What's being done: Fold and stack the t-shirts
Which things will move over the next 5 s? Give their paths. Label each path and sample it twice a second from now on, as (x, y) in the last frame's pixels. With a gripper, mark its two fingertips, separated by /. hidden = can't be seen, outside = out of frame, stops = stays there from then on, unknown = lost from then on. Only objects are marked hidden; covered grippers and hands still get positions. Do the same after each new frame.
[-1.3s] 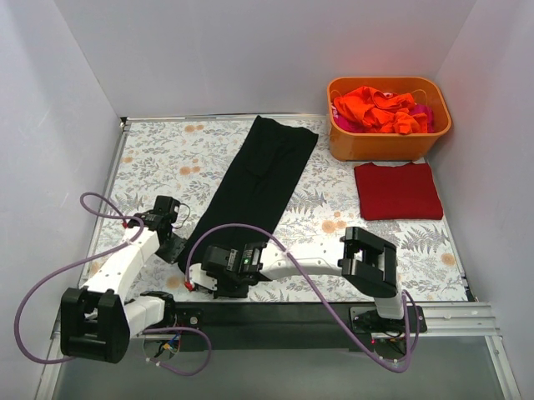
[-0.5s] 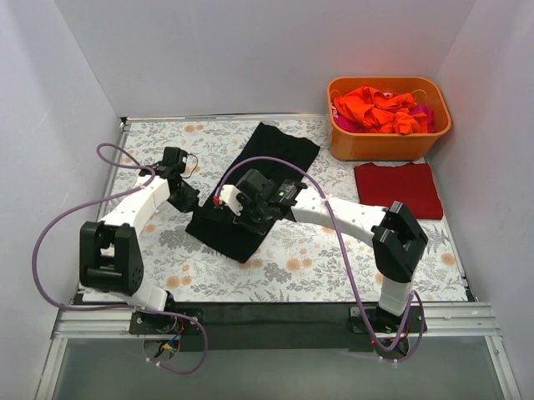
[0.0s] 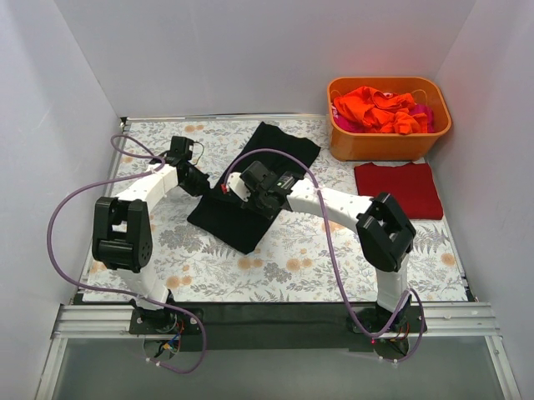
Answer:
black t-shirt: (255, 188) (255, 187) (256, 187) (257, 186) (257, 186) (257, 186) (260, 187) (262, 187) (262, 187) (262, 188) (270, 199)
robot's left gripper: (207, 192)/(209, 189) (210, 185)/(212, 183) (214, 188)/(218, 183) (200, 184)/(215, 166) (194, 210)/(214, 195) (206, 225)/(216, 219) (223, 249)/(242, 236) (191, 226)/(216, 212) (186, 233)/(211, 219) (189, 232)/(214, 218) (215, 233)/(237, 220)
robot's right gripper: (264, 210)/(264, 209) (267, 199)/(268, 198) (272, 203)/(273, 202) (278, 196)/(284, 186) (275, 200)/(284, 192) (281, 232)/(291, 226) (289, 228)/(299, 225) (263, 234)/(271, 235) (254, 244)/(262, 246) (261, 247)/(262, 247) (294, 258)/(297, 258)

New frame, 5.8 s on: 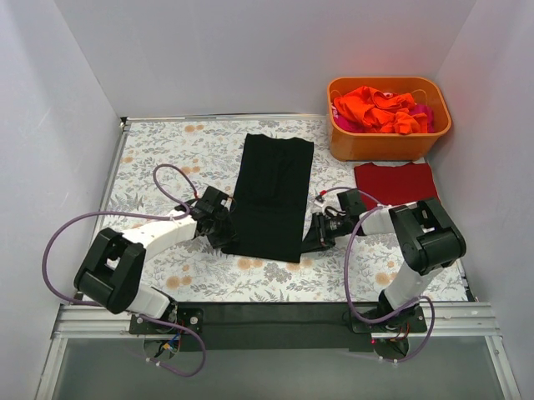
robot's left gripper: (228, 245)/(238, 240) (222, 238)/(240, 230) (231, 212)/(241, 207) (236, 204)/(245, 199) (211, 216)/(233, 203) (212, 252)/(229, 243) (216, 252)/(230, 246) (225, 250)/(230, 249) (228, 252)/(232, 250) stops
robot's right gripper: (298, 248)/(301, 250) (302, 206)/(306, 206) (287, 200)/(291, 200) (299, 207)/(301, 208) (294, 207)/(301, 206) (300, 240)/(311, 234) (299, 248)/(311, 242) (296, 252)/(310, 248) (291, 266)/(306, 264) stops

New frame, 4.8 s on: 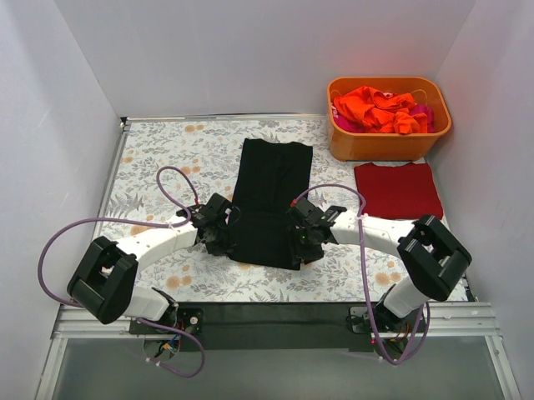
black t-shirt: (270, 204) (270, 204) (263, 214) (256, 223) (259, 217) (259, 216) (260, 214) (261, 210) stops
robot's left gripper: (229, 254)/(233, 252) (229, 253)/(233, 251) (223, 254)/(227, 252) (210, 264)/(215, 262) (212, 231)/(216, 229) (222, 210)/(226, 207) (228, 190)/(231, 188) (230, 190)/(234, 188) (230, 189)/(238, 185) (213, 175)/(235, 163) (219, 197)/(242, 188)
robot's right gripper: (292, 263)/(304, 262) (291, 264)/(300, 263) (294, 260)/(295, 260) (288, 280)/(289, 279) (292, 241)/(293, 241) (298, 222)/(298, 222) (300, 208)/(301, 208) (299, 204)/(300, 204) (301, 200)/(306, 199) (298, 179)/(308, 176) (282, 203)/(288, 201)

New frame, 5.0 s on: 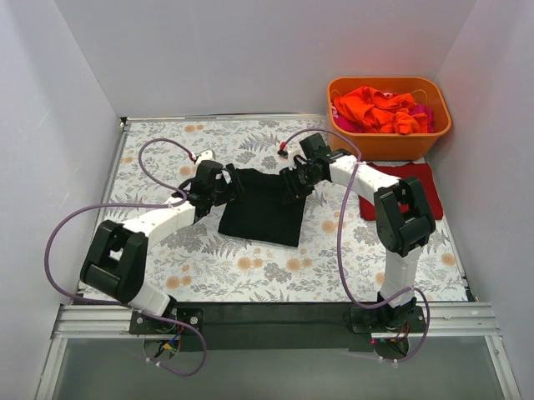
black t-shirt: (263, 208) (263, 208) (261, 238) (261, 238) (261, 238) (261, 236) (262, 234) (263, 231) (262, 229) (260, 227) (257, 225)
robot's left gripper: (219, 196)/(243, 188) (227, 213)/(250, 205) (223, 248)/(244, 238) (212, 207)/(239, 206) (219, 203)/(242, 209) (227, 208)/(245, 215) (236, 213)/(238, 214) (232, 204)/(235, 205) (226, 210)/(229, 209) (224, 209)/(227, 209) (203, 203)/(221, 198)
robot's right gripper: (282, 204)/(288, 201) (277, 217)/(283, 214) (272, 257)/(278, 252) (293, 212)/(304, 201) (291, 220)/(297, 212) (290, 220)/(293, 216) (290, 218)/(290, 217) (289, 205)/(289, 205) (283, 201)/(284, 200) (282, 196)/(283, 195) (281, 185)/(287, 180)

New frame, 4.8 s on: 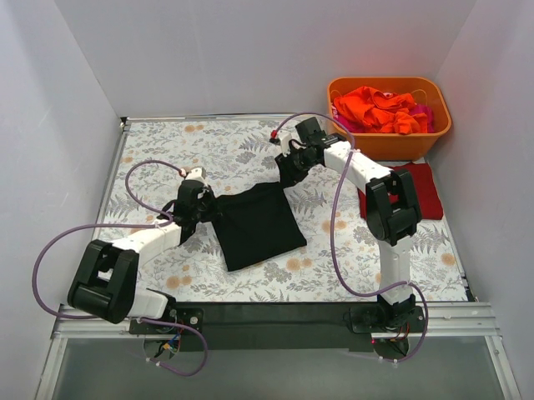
robot's left gripper: (218, 208)/(223, 207) (199, 194)/(217, 186) (216, 213)/(223, 209) (206, 217)/(213, 211) (218, 204)/(228, 197) (219, 207)/(225, 201) (229, 203)/(238, 196) (238, 249)/(239, 247) (234, 249)/(236, 247) (220, 235)/(222, 232) (248, 209)/(267, 206)
robot's right gripper: (280, 187)/(284, 183) (276, 187)/(281, 182) (269, 203)/(273, 200) (275, 193)/(278, 192) (260, 193)/(263, 191) (265, 196)/(267, 196) (262, 209)/(265, 208) (256, 252)/(259, 252) (280, 239)/(283, 240) (289, 241)/(292, 242) (312, 209)/(334, 208)

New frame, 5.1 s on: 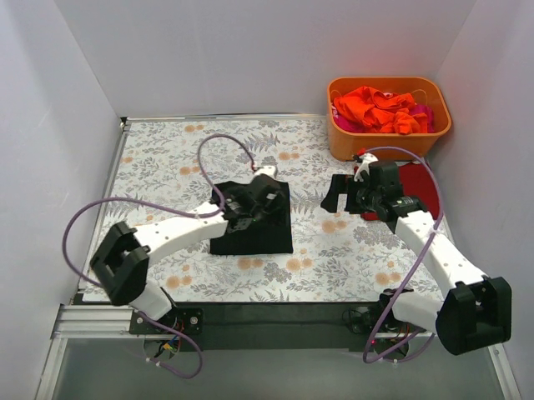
black t-shirt: (251, 217) (251, 217) (251, 218) (253, 219) (260, 224) (267, 229) (319, 206) (363, 196) (383, 192) (388, 193) (397, 194)
robot's left gripper: (267, 217)/(287, 219) (288, 239)/(304, 248) (287, 245)/(291, 247) (286, 243)/(288, 245) (292, 240)/(295, 241) (292, 234)/(316, 244) (214, 184)/(243, 179) (190, 206)/(219, 199) stops
robot's right gripper: (322, 204)/(348, 204) (340, 216)/(367, 222) (336, 219)/(361, 225) (311, 219)/(328, 227) (273, 213)/(287, 220) (284, 220)/(285, 220) (334, 192)/(336, 191) (376, 174)/(377, 173) (406, 172)/(408, 171) (417, 179)/(419, 178) (426, 185)/(443, 181)

